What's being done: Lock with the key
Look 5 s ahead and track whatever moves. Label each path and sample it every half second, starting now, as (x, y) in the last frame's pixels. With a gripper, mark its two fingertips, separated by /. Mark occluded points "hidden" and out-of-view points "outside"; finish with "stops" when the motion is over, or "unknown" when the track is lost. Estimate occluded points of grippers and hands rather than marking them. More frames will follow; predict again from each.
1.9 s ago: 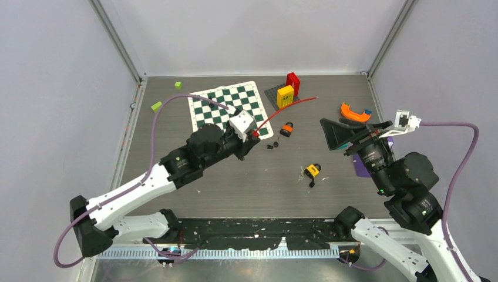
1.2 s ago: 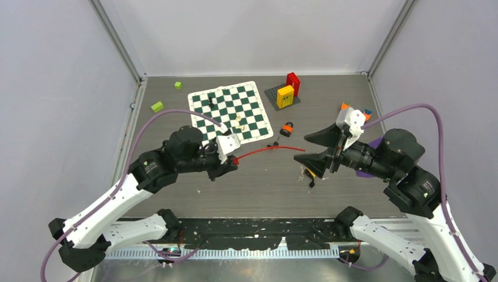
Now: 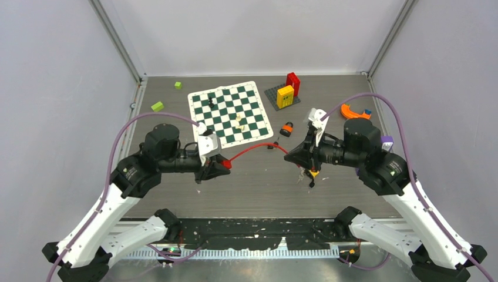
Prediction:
red cable padlock: (255, 153) (256, 145) (247, 139) (241, 140) (240, 145) (240, 148) (240, 146) (241, 146) (240, 145) (238, 141) (236, 137)
robot's left gripper: (230, 167)/(231, 171) (252, 167)/(252, 170) (252, 158)/(251, 162) (254, 161)/(253, 165) (254, 165)/(253, 169) (253, 166)/(253, 170) (252, 162)/(252, 166) (252, 165)/(252, 169) (250, 157)/(250, 161) (251, 160)/(251, 163) (251, 162)/(251, 166)
robot's right gripper: (285, 156)/(286, 155) (269, 141)/(269, 140) (253, 141)/(254, 140) (245, 137)/(245, 136) (245, 140)/(245, 139) (245, 145)/(245, 143) (246, 144)/(246, 143) (242, 145)/(242, 144) (247, 144)/(247, 142) (241, 146)/(241, 145) (243, 148)/(244, 147)

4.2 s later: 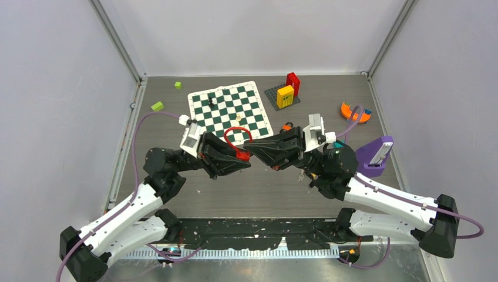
red cable padlock: (239, 144) (237, 139) (235, 135) (233, 130) (220, 105) (216, 98) (220, 95) (222, 94) (222, 95) (221, 95) (218, 96)
robot's left gripper: (251, 157)/(250, 161) (251, 162)/(250, 166) (251, 159)/(250, 163) (244, 147)/(244, 151) (235, 125)/(236, 127) (233, 121)/(234, 122) (238, 118)/(238, 119) (238, 119)/(237, 121) stops
robot's right gripper: (242, 144)/(242, 143) (243, 149)/(243, 147) (245, 147)/(245, 145) (247, 152)/(252, 130) (240, 152)/(245, 143) (234, 153)/(239, 137) (235, 140)/(232, 135) (236, 140)/(228, 132) (230, 137)/(227, 134) (228, 135)/(227, 134) (226, 133)/(226, 132)

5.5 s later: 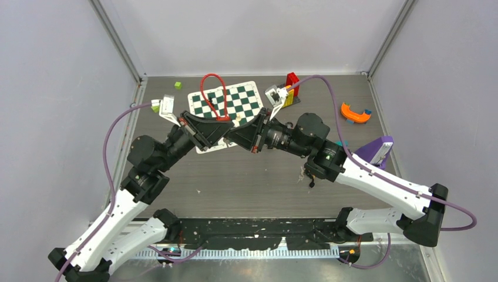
red cable padlock: (216, 98) (214, 103) (219, 107) (223, 108) (214, 101) (210, 97) (228, 111) (236, 119) (240, 125) (239, 131) (237, 135)
small silver keys: (227, 142) (226, 144) (229, 145) (229, 147) (225, 138) (222, 133) (229, 148) (231, 157) (231, 162) (233, 164) (235, 166)
robot's left gripper: (231, 119)/(232, 120) (228, 123)/(229, 123) (234, 126)/(235, 126) (232, 127)/(233, 128) (233, 126)/(234, 126) (225, 118)/(227, 118) (238, 134)/(239, 136) (244, 145)/(244, 147) (241, 139)/(241, 150) (242, 140)/(244, 147) (241, 149)/(244, 155)
robot's right gripper: (226, 132)/(226, 132) (225, 139)/(226, 139) (231, 141)/(232, 140) (229, 145)/(229, 144) (232, 150)/(233, 150) (234, 161)/(240, 150) (239, 136)/(245, 122) (226, 126)/(229, 118) (227, 126)/(227, 126) (225, 133)/(225, 132) (225, 135)/(225, 135)

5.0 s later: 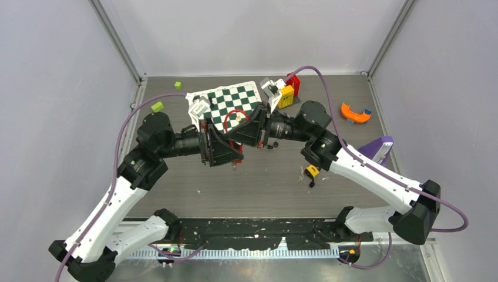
red cable padlock: (237, 136) (234, 131) (231, 127) (227, 115) (227, 113) (226, 112) (222, 115) (209, 122) (214, 122) (215, 124) (213, 113)
small silver keys: (235, 166) (234, 162) (234, 158) (238, 151) (238, 150) (237, 150) (236, 152) (228, 156) (232, 155) (234, 159) (236, 170)
robot's left gripper: (241, 149)/(244, 155) (243, 153)/(244, 154) (240, 143)/(241, 145) (241, 128)/(242, 130) (241, 126)/(242, 128) (241, 125)/(242, 127) (235, 126)/(237, 128) (228, 130)/(229, 132) (229, 130)/(231, 131) (232, 134)/(234, 136) (230, 119)/(232, 121)
robot's right gripper: (225, 135)/(225, 135) (225, 136)/(225, 134) (232, 144)/(234, 129) (236, 153)/(238, 143) (233, 145)/(233, 141) (233, 141)/(233, 141) (230, 144)/(230, 143) (222, 150)/(222, 149) (225, 148)/(225, 147) (228, 154)/(228, 153) (228, 165)/(228, 164)

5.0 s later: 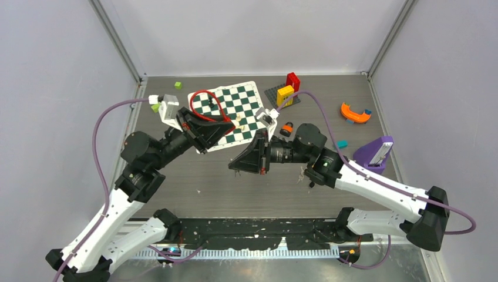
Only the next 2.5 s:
red cable padlock: (212, 112) (218, 141) (220, 163) (219, 171) (215, 172) (215, 172)
small silver keys: (236, 171) (249, 166) (240, 175) (233, 178) stops
robot's left gripper: (230, 119)/(232, 121) (228, 144)/(230, 144) (224, 179)/(226, 179) (215, 177)/(230, 172) (196, 165)/(216, 158) (167, 162)/(192, 158)
robot's right gripper: (230, 163)/(230, 163) (249, 155)/(250, 155) (239, 173)/(239, 172) (230, 172)/(233, 172) (228, 169)/(238, 167) (294, 137)/(316, 137)

